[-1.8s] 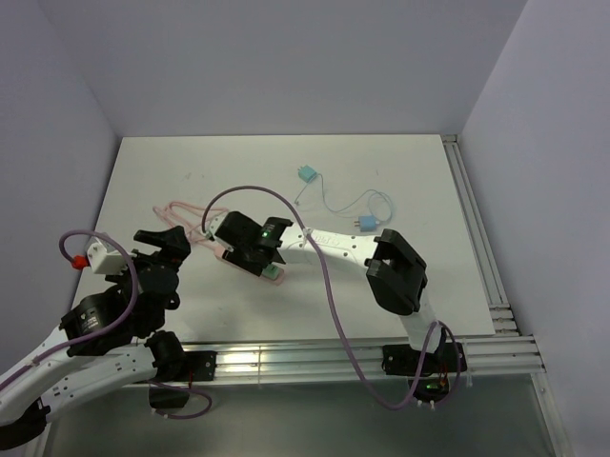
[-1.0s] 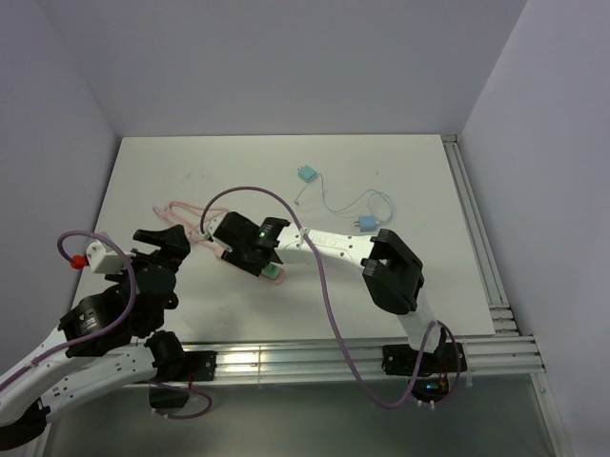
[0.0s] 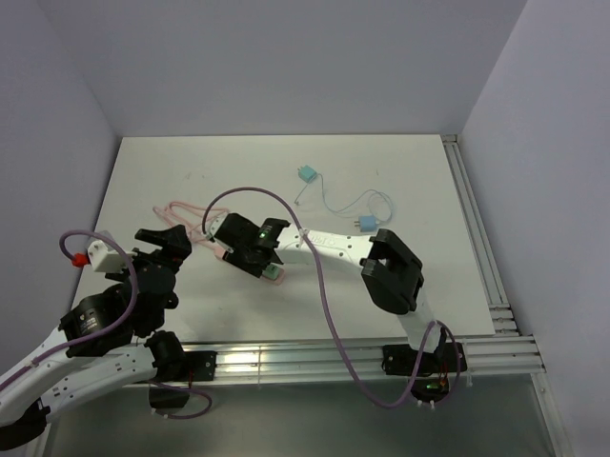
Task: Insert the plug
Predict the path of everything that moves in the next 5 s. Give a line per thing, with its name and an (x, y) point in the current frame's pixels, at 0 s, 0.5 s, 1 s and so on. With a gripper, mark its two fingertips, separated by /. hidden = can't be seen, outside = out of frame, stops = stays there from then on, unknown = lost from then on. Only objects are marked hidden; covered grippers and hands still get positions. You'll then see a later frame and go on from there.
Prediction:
blue charger plug: (367, 224) (367, 224) (367, 224) (367, 224) (367, 224) (367, 224) (367, 224) (367, 224) (363, 221) (339, 216) (322, 225)
thin light blue cable: (349, 199) (349, 199) (349, 199) (349, 199) (349, 199) (349, 199) (349, 199) (349, 199) (343, 195) (315, 187) (300, 194)
robot's left gripper: (158, 250)/(179, 226) (160, 249)/(181, 225) (162, 248)/(183, 225) (165, 250)/(187, 227) (166, 251)/(188, 229) (178, 244)/(201, 227) (192, 238)/(219, 225) (192, 237)/(219, 225) (197, 236)/(224, 226) (251, 229)/(271, 232) (283, 229)/(304, 235)
robot's right gripper: (256, 268)/(262, 255) (255, 269)/(262, 256) (256, 271)/(264, 259) (255, 269)/(262, 257) (249, 261)/(266, 238) (335, 198)/(361, 203) (363, 202)/(378, 219) (364, 214)/(373, 229) (364, 217)/(372, 227) (334, 205)/(345, 211) (318, 217)/(327, 223)

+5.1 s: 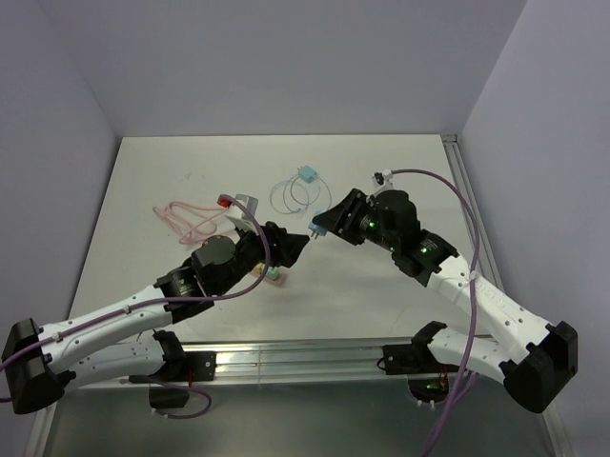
blue charger plug: (319, 227) (311, 231) (304, 233) (298, 233) (290, 238) (287, 242) (281, 228) (259, 234) hidden hidden hidden
thin light blue cable: (298, 195) (297, 200) (296, 202) (293, 202) (290, 203) (288, 208) (284, 204) (251, 216) (278, 228) stops
robot's left gripper: (285, 230)/(306, 236) (287, 232)/(307, 237) (293, 233)/(308, 237) (298, 235)/(305, 237) (285, 237)/(292, 242) (283, 243)/(289, 249) (241, 231)/(271, 236) (174, 245)/(196, 229) (164, 247)/(184, 231) stops
robot's right gripper: (315, 219)/(324, 225) (307, 224)/(316, 231) (303, 227)/(312, 235) (297, 228)/(308, 236) (286, 227)/(303, 230) (283, 237)/(295, 239) (280, 221)/(292, 219) (252, 232)/(265, 222) (244, 253)/(255, 241) (240, 257)/(250, 245) (239, 261)/(248, 248)

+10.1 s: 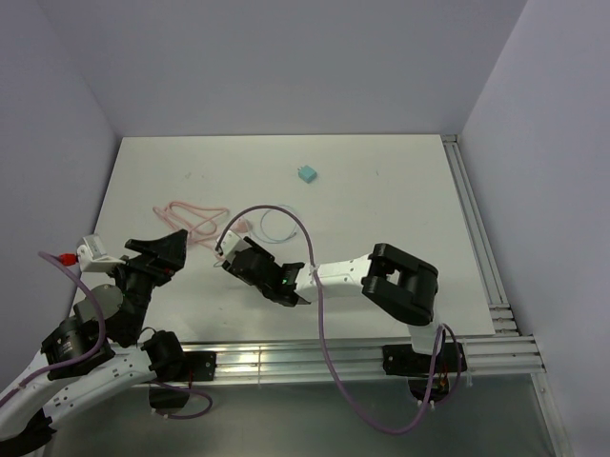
robot's right gripper: (246, 269)/(255, 257) (245, 269)/(255, 258) (244, 266)/(256, 256) (248, 272)/(261, 258) (256, 286)/(272, 259) (252, 255)/(269, 232) (252, 270)/(267, 247) (251, 272)/(264, 251) (243, 271)/(255, 253) (245, 269)/(256, 253) (247, 266)/(255, 254)

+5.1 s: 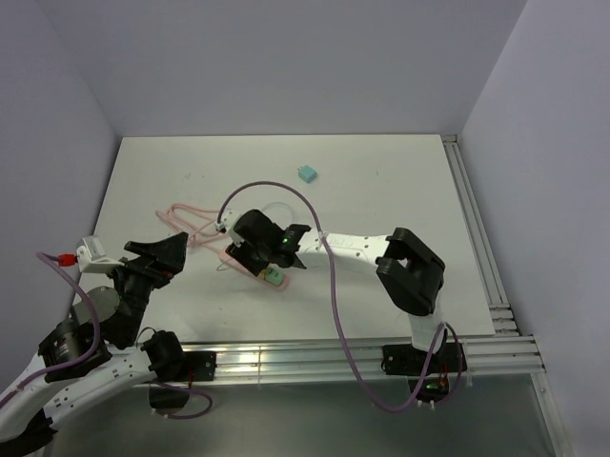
robot's left gripper: (164, 246)/(183, 233) (164, 246)/(183, 233) (164, 246)/(183, 233) (164, 246)/(183, 233) (166, 247)/(185, 234) (168, 247)/(186, 234) (167, 247)/(186, 234) (166, 247)/(186, 234) (176, 242)/(198, 230) (183, 239)/(206, 227) (186, 239)/(209, 227)
robot's right gripper: (247, 266)/(255, 255) (247, 269)/(256, 257) (248, 271)/(257, 260) (249, 272)/(259, 262) (248, 273)/(258, 263) (248, 273)/(259, 264) (251, 282)/(270, 261) (271, 229)/(296, 212) (294, 170)/(320, 170) (296, 172)/(320, 169) (296, 180)/(316, 170)

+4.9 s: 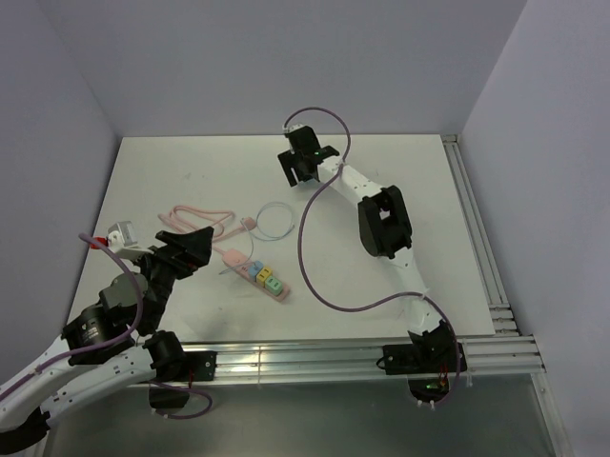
teal charger plug: (307, 174) (307, 174) hidden hidden hidden (296, 191) (295, 256) (293, 273) (280, 264) (267, 255) (257, 254)
robot's left gripper: (186, 239)/(209, 227) (185, 239)/(209, 227) (184, 239)/(207, 227) (182, 238)/(206, 227) (188, 240)/(211, 229) (211, 244)/(229, 237) (256, 255)/(276, 252) (282, 262)/(295, 263) (289, 264)/(291, 264) (261, 250)/(265, 251) (248, 246)/(251, 249)
robot's right gripper: (295, 180)/(316, 171) (300, 171)/(320, 163) (296, 182)/(314, 174) (300, 180)/(311, 175) (307, 180)/(319, 175) (292, 206)/(305, 198) (294, 267)/(302, 253) (290, 283)/(297, 267) (292, 281)/(299, 266) (287, 265)/(309, 245) (281, 254)/(292, 243)

